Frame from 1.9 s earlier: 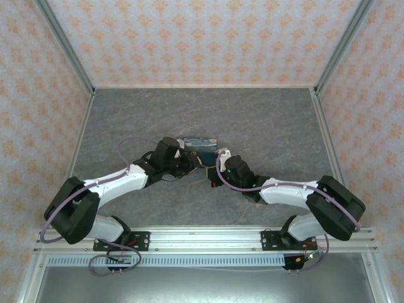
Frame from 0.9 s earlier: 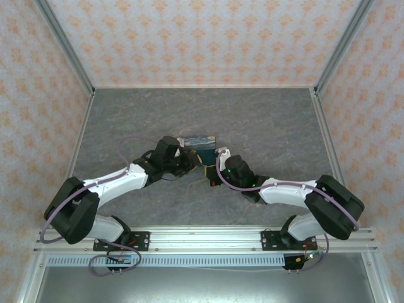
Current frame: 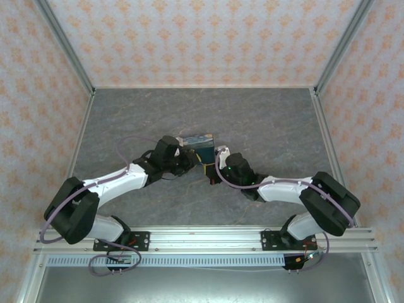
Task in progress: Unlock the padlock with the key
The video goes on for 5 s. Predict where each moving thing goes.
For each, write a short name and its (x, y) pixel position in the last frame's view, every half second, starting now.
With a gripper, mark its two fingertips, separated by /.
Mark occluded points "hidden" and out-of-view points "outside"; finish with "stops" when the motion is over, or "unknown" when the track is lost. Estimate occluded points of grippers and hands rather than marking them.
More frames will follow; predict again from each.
robot's left gripper: (197, 163)/(199, 161) (197, 162)/(199, 161) (198, 161)/(200, 160) (200, 160)/(202, 158) (202, 161)/(204, 159) (203, 169)/(208, 165) (195, 170)/(205, 163) (186, 172)/(192, 164) (189, 173)/(193, 165) (190, 171)/(194, 165) (193, 167)/(193, 166)
robot's right gripper: (206, 166)/(206, 166) (203, 167)/(203, 167) (203, 165)/(203, 165) (205, 163)/(205, 163) (206, 165)/(206, 165) (206, 170)/(206, 170) (204, 173)/(204, 173) (199, 175)/(199, 175) (196, 172)/(196, 172) stops

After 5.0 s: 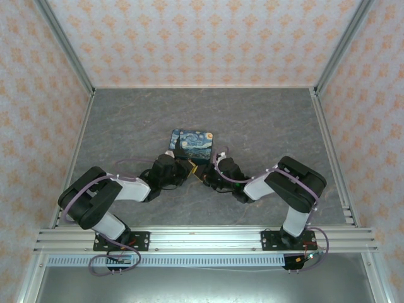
robot's right gripper: (193, 171)/(195, 172) (202, 171)/(210, 173) (209, 171)/(217, 164) (203, 176)/(209, 166) (201, 174)/(205, 164) (197, 171)/(200, 164) (198, 170)/(199, 166) (198, 167)/(198, 167) (199, 165)/(199, 165) (200, 167)/(200, 167) (202, 171)/(202, 171)

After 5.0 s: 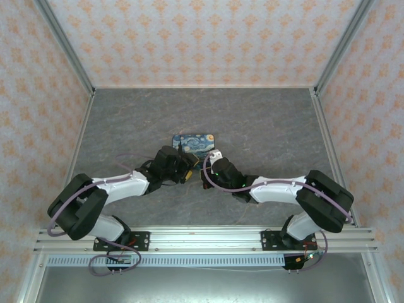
robot's left gripper: (191, 171)/(197, 161) (176, 165)/(185, 152) (160, 158)/(171, 144) (166, 157)/(178, 146) (174, 158)/(182, 151) (177, 163)/(185, 156) stops
robot's right gripper: (202, 171)/(202, 171) (201, 177)/(201, 177) (201, 175)/(204, 177) (203, 163)/(212, 168) (205, 152)/(213, 157) (212, 161)/(222, 165) (199, 165)/(208, 167) (198, 163)/(205, 165) (199, 164)/(204, 165) (202, 166)/(205, 167) (204, 167)/(205, 167)

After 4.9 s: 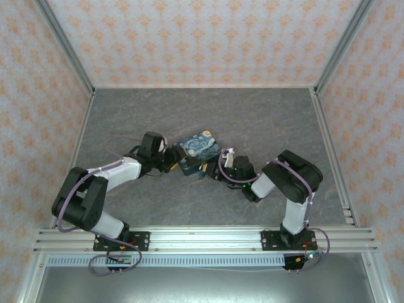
Starry Night tin box: (199, 153) (199, 153) (197, 153) (196, 153) (194, 153) (194, 153) (194, 153) (191, 151) stops
small blue padlock: (203, 173) (203, 172) (206, 169) (208, 165) (211, 164) (212, 165) hidden hidden hidden hidden (213, 165)
small metal key: (200, 179) (201, 178) (203, 175) (204, 171) (206, 168) (206, 168) hidden hidden hidden hidden (206, 168)
robot's left gripper: (177, 163)/(185, 156) (177, 163)/(185, 156) (177, 164)/(185, 157) (176, 165)/(185, 157) (166, 167)/(182, 156) (154, 158)/(173, 147) (148, 159)/(167, 149) (144, 159)/(163, 148) (139, 162)/(156, 149) (117, 152)/(136, 138) (100, 154)/(123, 144)
robot's right gripper: (204, 167)/(205, 167) (206, 167)/(206, 167) (210, 166)/(210, 166) (213, 160)/(213, 160) (220, 156)/(220, 156) (227, 155)/(232, 157) (199, 163)/(209, 167) (187, 161)/(196, 166) (185, 159)/(195, 164) (221, 142)/(238, 146) (273, 133)/(296, 140)

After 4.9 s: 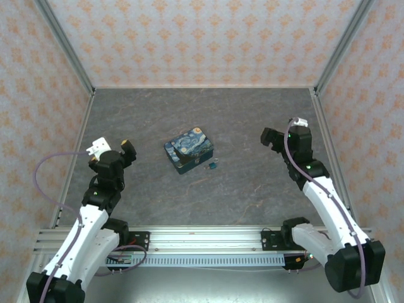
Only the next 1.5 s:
robot's left gripper: (101, 154)/(123, 143) (110, 155)/(133, 149) (118, 145)/(141, 142) (122, 140)/(144, 138)
robot's right gripper: (268, 131)/(290, 138) (276, 143)/(297, 150) (274, 141)/(295, 146) (273, 138)/(294, 144)

